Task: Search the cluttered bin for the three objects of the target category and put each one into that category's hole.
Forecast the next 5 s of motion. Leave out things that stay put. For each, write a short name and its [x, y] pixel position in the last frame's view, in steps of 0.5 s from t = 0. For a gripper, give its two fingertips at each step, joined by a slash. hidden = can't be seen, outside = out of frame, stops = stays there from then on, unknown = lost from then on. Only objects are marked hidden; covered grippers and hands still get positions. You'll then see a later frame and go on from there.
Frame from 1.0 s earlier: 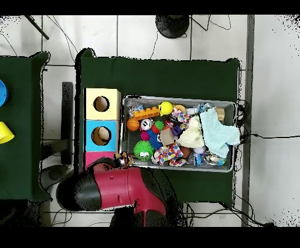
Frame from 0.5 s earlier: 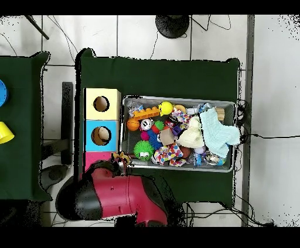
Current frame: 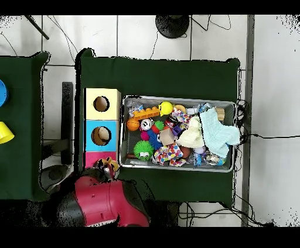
small tan and brown toy animal: [108, 164] [100, 170] [101, 169] [100, 168] hidden hidden hidden hidden hidden hidden hidden
gripper: [106, 163]/[106, 163] [96, 169]/[96, 169] [97, 168]/[97, 168] [97, 169]/[101, 168] [97, 170]/[106, 167] [97, 170]/[106, 166] [96, 170]/[106, 166] [96, 165]/[106, 163] [100, 156]/[110, 154] [102, 148]/[113, 146] [101, 142]/[112, 141]

